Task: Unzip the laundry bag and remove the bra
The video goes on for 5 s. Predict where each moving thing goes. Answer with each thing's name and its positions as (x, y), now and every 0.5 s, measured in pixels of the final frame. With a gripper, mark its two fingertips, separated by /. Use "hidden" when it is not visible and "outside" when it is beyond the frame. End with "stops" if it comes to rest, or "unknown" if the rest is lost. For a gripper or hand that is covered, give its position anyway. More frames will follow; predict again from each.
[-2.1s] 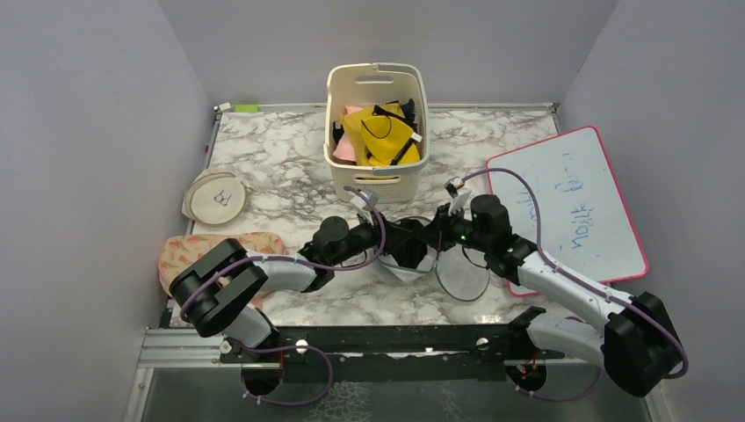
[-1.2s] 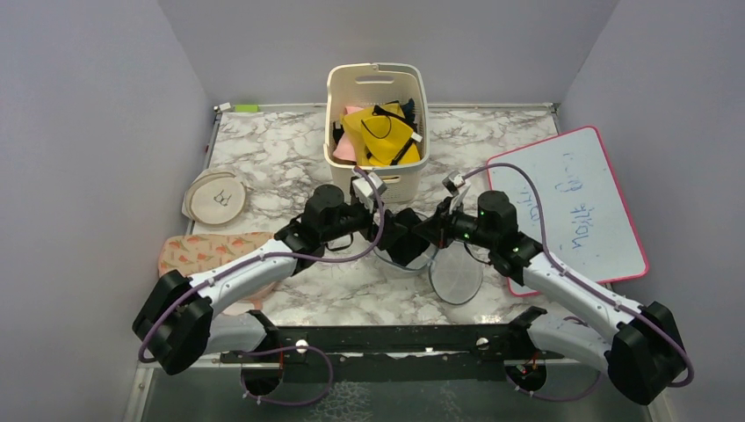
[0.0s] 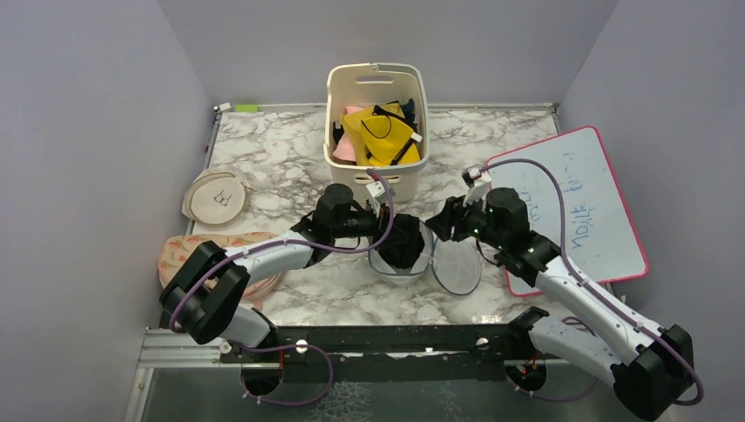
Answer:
black bra: (402, 242) (401, 241) (401, 235) (403, 221) (399, 198) (390, 158) (382, 113) (381, 102) (388, 127) (385, 142) (385, 141)
robot's left gripper: (408, 234)/(410, 237) (408, 234)/(410, 237) (411, 230)/(412, 233) (416, 206)/(417, 208) (406, 171)/(408, 175) (393, 132)/(396, 135) (380, 73)/(385, 75) (385, 59)/(390, 61) (385, 129)/(388, 129) (366, 143)/(390, 143) (335, 141)/(369, 148)
robot's right gripper: (427, 220)/(439, 215) (423, 230)/(431, 228) (418, 228)/(419, 228) (417, 228)/(418, 228) (417, 228)/(418, 228) (417, 229)/(418, 228) (418, 233)/(419, 233) (419, 232)/(420, 231) (419, 230)/(420, 230) (418, 233)/(419, 233) (413, 221)/(426, 214)

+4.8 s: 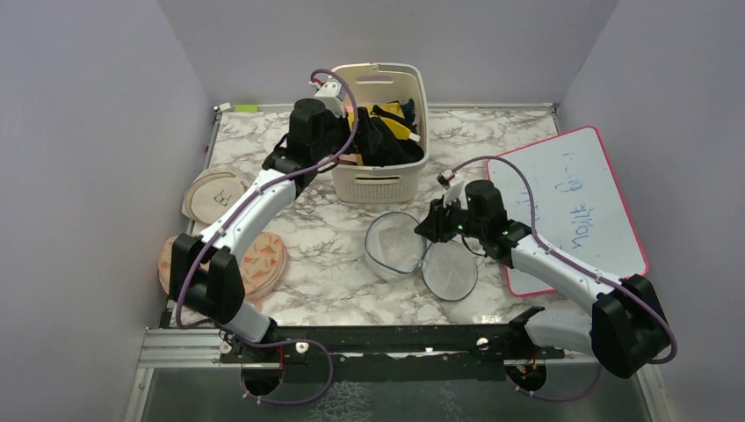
round white mesh laundry bag: (421, 256) (421, 256) (421, 256) (421, 256) (423, 253) (433, 245) (436, 243) (426, 240) (416, 241) (411, 243) (410, 244)
robot's left gripper: (349, 131)/(382, 135) (342, 172)/(372, 187) (420, 241)/(427, 283) (449, 277)/(435, 309) (449, 277)/(444, 285) (463, 254)/(464, 257) (433, 238)/(435, 240) (411, 229)/(412, 229) (400, 240)/(402, 239) (391, 241)/(394, 239) (373, 239)/(388, 229)
robot's right gripper: (415, 229)/(419, 226) (423, 197)/(449, 189) (467, 164)/(501, 153) (483, 170)/(519, 158) (486, 174)/(523, 161) (478, 174)/(514, 162) (475, 173)/(510, 160) (470, 173)/(505, 160) (467, 173)/(502, 160) (463, 174)/(497, 161) (462, 176)/(495, 163)

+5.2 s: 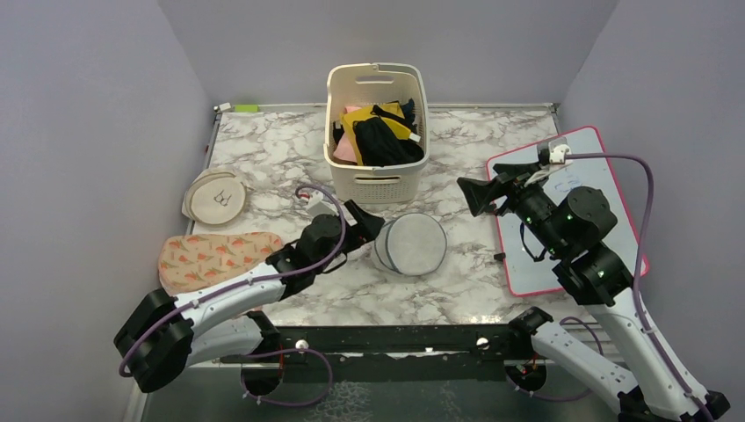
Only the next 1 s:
robot's left gripper: (361, 228)/(382, 219) (306, 153)/(336, 146) (228, 99)/(278, 102)
robot's right gripper: (459, 177)/(493, 164) (454, 177)/(489, 164) (460, 155)/(498, 143)

